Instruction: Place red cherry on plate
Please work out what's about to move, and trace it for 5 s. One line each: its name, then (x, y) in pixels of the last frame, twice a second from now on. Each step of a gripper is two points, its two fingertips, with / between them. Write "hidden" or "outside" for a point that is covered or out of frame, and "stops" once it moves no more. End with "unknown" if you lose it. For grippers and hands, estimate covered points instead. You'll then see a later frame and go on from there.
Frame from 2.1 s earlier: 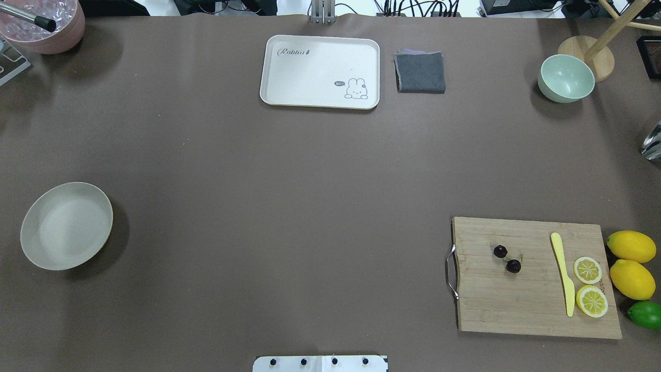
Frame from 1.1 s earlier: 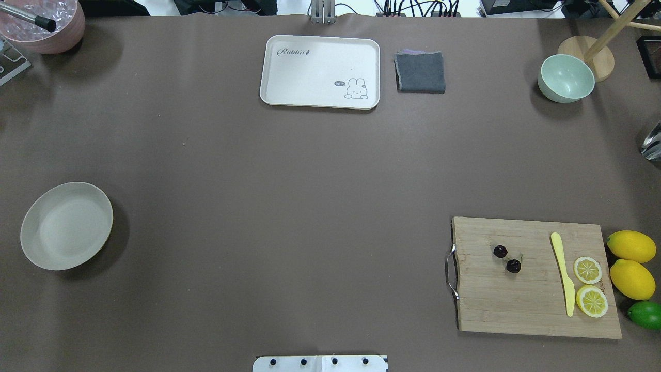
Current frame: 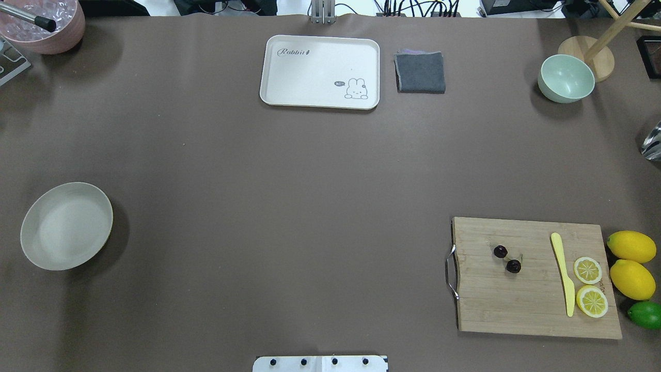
round cream plate: (67, 226) (67, 226) (67, 226) (67, 226) (69, 226) (75, 226) (81, 227) (114, 212) (184, 188) (257, 164) (309, 199)
robot's left gripper: outside outside outside/(17, 230) (9, 235)/(32, 236) (23, 239)/(40, 239) (39, 236)/(44, 235) (43, 235)/(44, 235) (74, 222)/(75, 222) (132, 203)/(133, 203) (215, 178)/(216, 177) (265, 210)/(267, 210)

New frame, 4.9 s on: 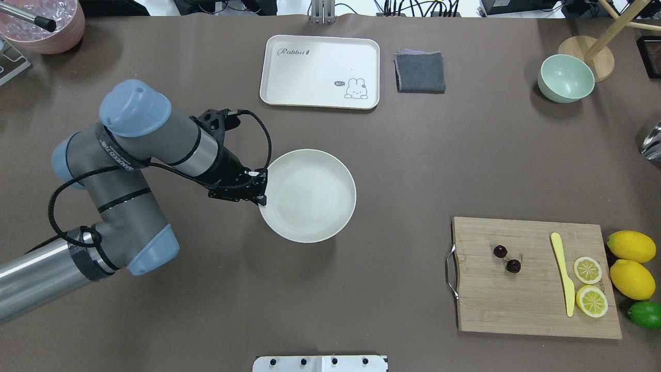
round cream plate: (308, 195) (319, 223) (320, 228) stops
robot's left gripper: (262, 206)/(263, 206) (275, 230)/(277, 230) (277, 237)/(279, 236) (258, 233)/(288, 229) (183, 207)/(218, 204) (46, 184)/(78, 183) outside/(13, 168) outside/(4, 170) outside outside/(0, 169) outside

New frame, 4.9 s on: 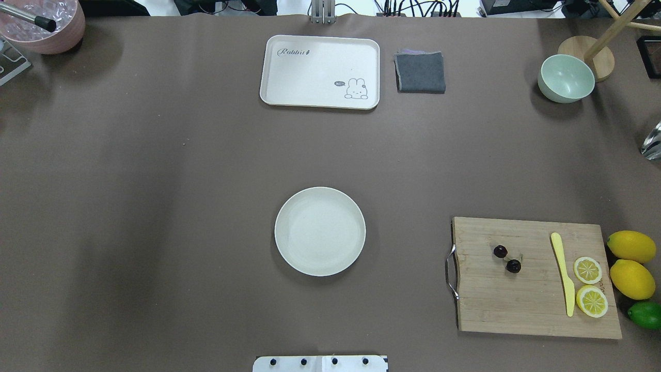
pair of dark red cherries: (507, 259) (507, 259) (507, 259) (507, 259) (507, 259) (507, 259) (507, 259) (507, 259) (507, 259) (511, 252) (534, 221)
robot's right gripper: outside outside (563, 213)/(607, 203) (527, 245)/(567, 228) (521, 268)/(554, 243) (504, 268)/(532, 241) (495, 262)/(519, 240) (494, 258)/(514, 240) (500, 253)/(507, 247) (504, 246)/(510, 241) (531, 210)/(539, 205)

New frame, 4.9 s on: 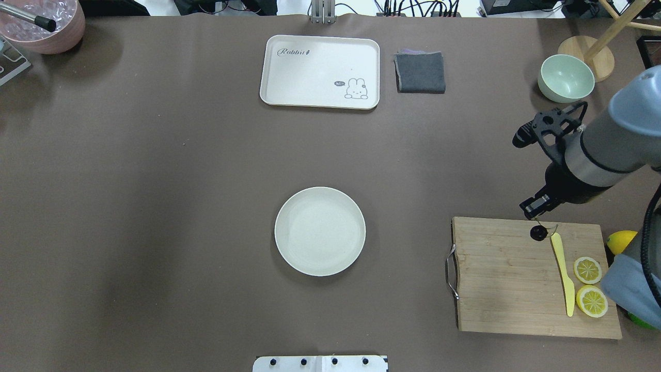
pair of dark red cherries: (535, 223) (527, 206) (434, 208) (365, 219) hidden hidden hidden hidden hidden hidden (322, 231)
robot's right gripper: (528, 215)/(535, 211) (524, 194)/(532, 189) (431, 191)/(440, 187) (357, 214)/(366, 211) (311, 224)/(319, 221) (307, 224)/(314, 222) (316, 224)/(323, 221) (301, 223)/(325, 214) (289, 222)/(333, 208) (405, 191)/(449, 175) (556, 142)/(601, 123)

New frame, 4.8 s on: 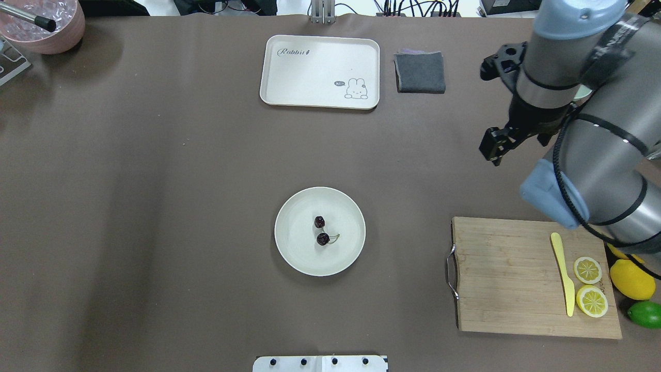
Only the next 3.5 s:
robot's right gripper: (497, 161)/(541, 143) (649, 112)/outside outside outside outside outside outside outside

